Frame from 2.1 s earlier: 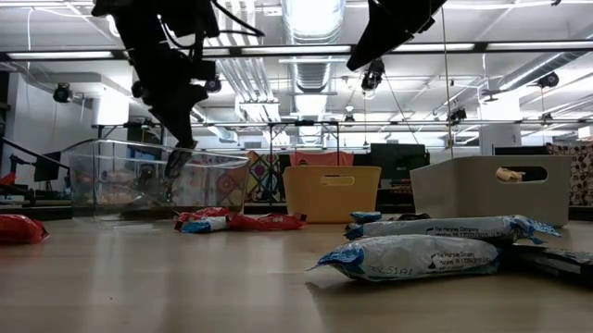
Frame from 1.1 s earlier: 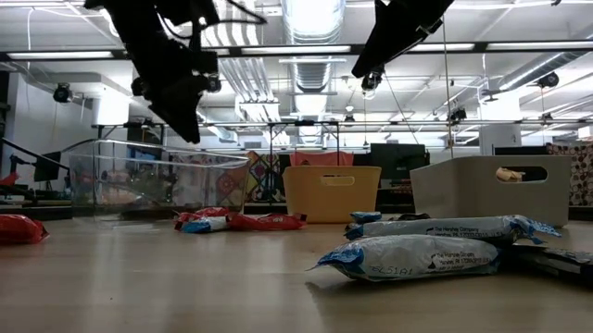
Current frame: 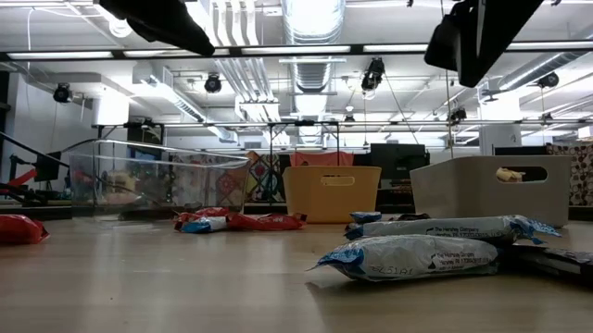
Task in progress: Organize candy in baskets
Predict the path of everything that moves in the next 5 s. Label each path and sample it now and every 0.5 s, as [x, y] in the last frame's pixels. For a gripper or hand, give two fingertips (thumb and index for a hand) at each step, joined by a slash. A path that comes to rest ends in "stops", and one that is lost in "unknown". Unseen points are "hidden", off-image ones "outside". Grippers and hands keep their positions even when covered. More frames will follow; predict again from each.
white and blue candy bar: [451, 229] [451, 229] [451, 229] [450, 229] [454, 225] [462, 219] [435, 191] [372, 124] [330, 101] [323, 140] [323, 159]
robot's left gripper: [209, 51]/[205, 45] [205, 47]/[200, 41] [200, 53]/[195, 48] [200, 54]/[195, 48] [197, 62]/[191, 58] [197, 62]/[192, 58] [197, 63]/[193, 59] [198, 62]/[195, 55] stops
robot's right gripper: [485, 60]/[471, 81] [494, 48]/[489, 85] [509, 152]/[511, 169] [496, 181]/[501, 196] [504, 248]/[506, 249] [501, 233]/[501, 235] [490, 206]/[489, 207] [415, 138]/[414, 139] [342, 96]/[342, 96] [347, 149]/[347, 149] [340, 154]/[340, 152]

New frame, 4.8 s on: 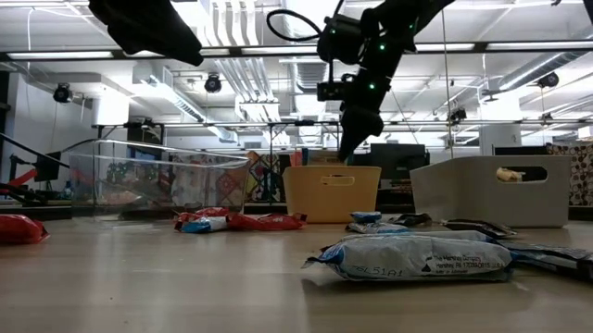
red candy bar: [17, 229] [17, 229] [17, 229] [17, 229] [17, 229] [17, 229] [17, 229] [99, 115] [216, 2] [279, 7] [296, 16]
robot's left gripper: [198, 60]/[197, 52] [190, 59]/[187, 48] [120, 50]/[112, 27] outside [0, 188]/outside [21, 218]/[16, 228] [19, 227]/[19, 228] [119, 117]/[119, 116] outside outside outside
robot's right gripper: [342, 155]/[342, 154] [348, 142]/[349, 140] [365, 74]/[364, 78] [393, 56]/[389, 63] [388, 54]/[385, 60] [387, 53]/[384, 59] [384, 51]/[381, 58] [398, 29]/[391, 37] outside/[348, 9] [322, 0]/[321, 18] [302, 8]/[304, 31]

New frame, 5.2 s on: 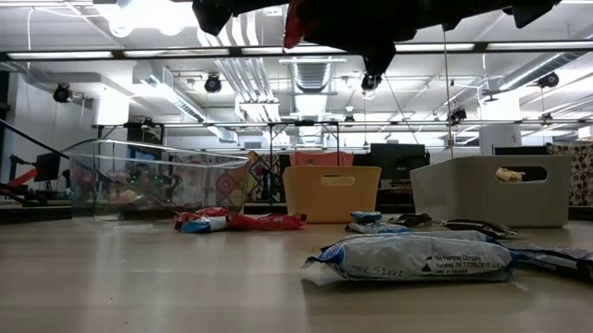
red candy bar: [300, 19] [302, 19] [353, 59] [418, 108] [469, 148] hidden hidden hidden hidden hidden hidden
robot's left gripper: outside outside [296, 2]/outside [284, 29]/[291, 17] [256, 56]/[259, 45] [201, 90]/[197, 74] [164, 112]/[158, 100] [147, 92]/[139, 87] [181, 68]/[180, 70] [169, 90]/[166, 96] [168, 92]/[164, 98]
robot's right gripper: [301, 17]/[302, 35] [302, 27]/[302, 28] [351, 86]/[351, 87] [457, 131]/[458, 131] [478, 151]/[481, 149] [468, 144]/[473, 140] [432, 103]/[436, 107] [385, 101]/[396, 112] [358, 158]/[374, 161] [362, 186]/[384, 186] [358, 216]/[381, 214]

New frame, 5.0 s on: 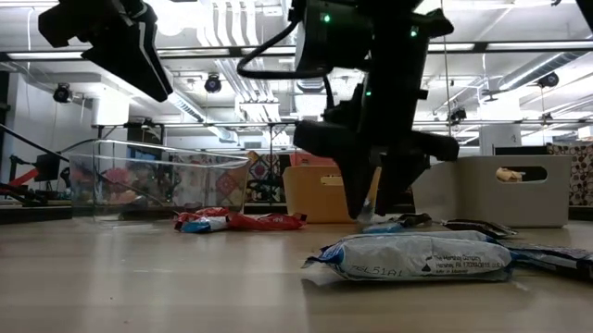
white and blue candy bar: [370, 215] [380, 219] [361, 215] [347, 183] [332, 152] hidden hidden hidden hidden hidden hidden
robot's left gripper: [168, 92]/[164, 98] [168, 92]/[164, 98] [168, 92]/[164, 98] [165, 88]/[159, 91] [109, 79]/[86, 70] [56, 81]/[30, 61] outside outside outside outside [33, 115]/[33, 115]
robot's right gripper: [358, 216]/[381, 214] [361, 225]/[378, 223] [368, 213]/[375, 213] [343, 117]/[348, 119] [333, 132]/[338, 132] [326, 143]/[335, 143] [330, 119]/[338, 121] [336, 100]/[341, 104] [336, 98]/[340, 103] [340, 95]/[342, 100] [373, 79]/[368, 85]

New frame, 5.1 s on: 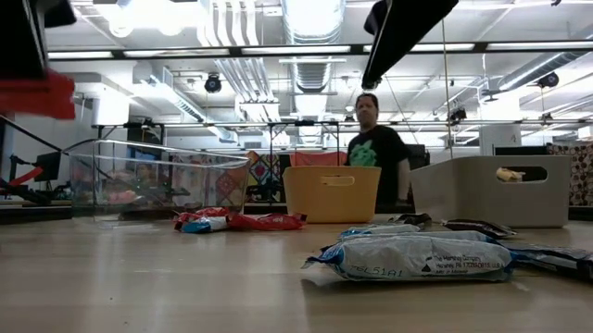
red candy bar: [20, 94] [58, 53] [156, 1] [226, 14] [245, 13] [258, 12] [286, 28] [361, 82] [419, 126] [449, 151] hidden
human hand on the right: outside outside outside outside outside outside [211, 50]/[213, 39] [203, 57]/[200, 52] [228, 68]/[229, 62] [279, 80]/[290, 65] [235, 65]/[233, 54]
robot's left gripper: [41, 88]/[40, 88] [112, 17]/[112, 17] outside outside outside outside outside [275, 23]/[275, 13] [274, 29]/[274, 19] [276, 32]/[277, 23] [275, 37]/[276, 27]
robot's right gripper: [376, 75]/[371, 81] [366, 65]/[357, 74] [318, 35]/[307, 47] outside outside outside outside [352, 67]/[352, 67] [444, 117]/[445, 117] [442, 132]/[444, 132] [437, 133]/[448, 131]

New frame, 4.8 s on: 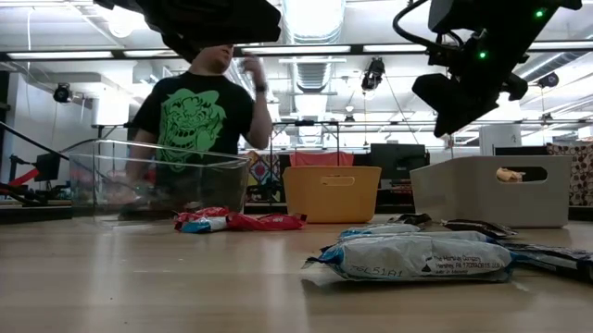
white and blue candy bar: [380, 231] [380, 231] [380, 231] [380, 231] [380, 231] [380, 231] [380, 231] [380, 231] [374, 229] [329, 212] [336, 234]
human hand on the right: [243, 67]/[241, 55] [224, 63]/[222, 52] [222, 107]/[217, 106] [228, 169]/[221, 179] outside outside outside outside outside outside outside
robot's left gripper: [276, 34]/[277, 24] [265, 62]/[266, 53] [246, 98]/[244, 92] [224, 41]/[221, 32] [223, 47]/[222, 40] [224, 48]/[222, 42] [224, 47]/[223, 40] [223, 50]/[222, 43] [223, 51]/[222, 43] [223, 51]/[222, 44] [220, 76]/[218, 70]
robot's right gripper: [438, 133]/[447, 130] [430, 124]/[440, 124] [435, 72]/[431, 82] [432, 123]/[418, 128] [407, 178]/[389, 173] [380, 192]/[379, 191] [388, 223]/[366, 208] [391, 235]/[374, 226] [382, 230]/[381, 230] [337, 199]/[337, 199] [363, 200]/[363, 200]

